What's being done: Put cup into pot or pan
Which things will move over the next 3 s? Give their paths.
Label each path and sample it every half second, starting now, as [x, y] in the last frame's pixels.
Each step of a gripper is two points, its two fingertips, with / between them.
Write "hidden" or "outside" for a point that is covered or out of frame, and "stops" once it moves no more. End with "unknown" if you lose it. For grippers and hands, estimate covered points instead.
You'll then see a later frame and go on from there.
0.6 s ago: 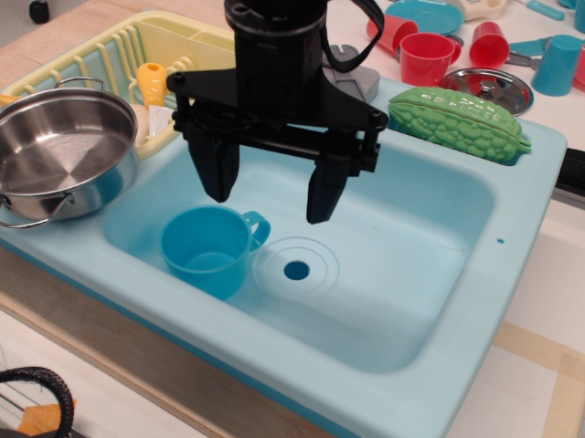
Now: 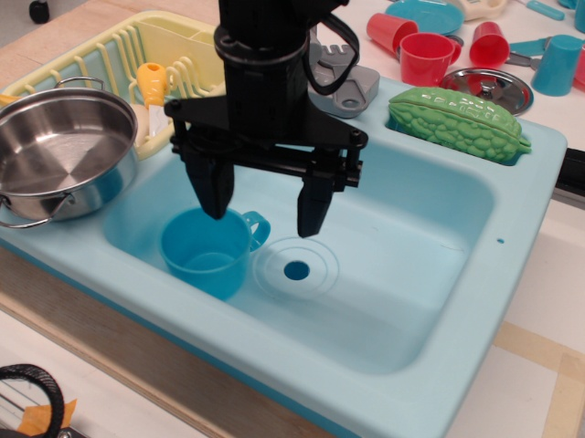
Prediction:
blue plastic cup: [211, 250] [208, 250] [206, 250] [200, 214] [155, 131] [78, 80] [52, 106]
black robot gripper: [217, 218]/[307, 237] [216, 241]/[282, 257] [215, 263]/[256, 278] [215, 239]/[247, 257] [182, 162]/[218, 183] [104, 104]/[141, 125] [68, 109]/[101, 120]

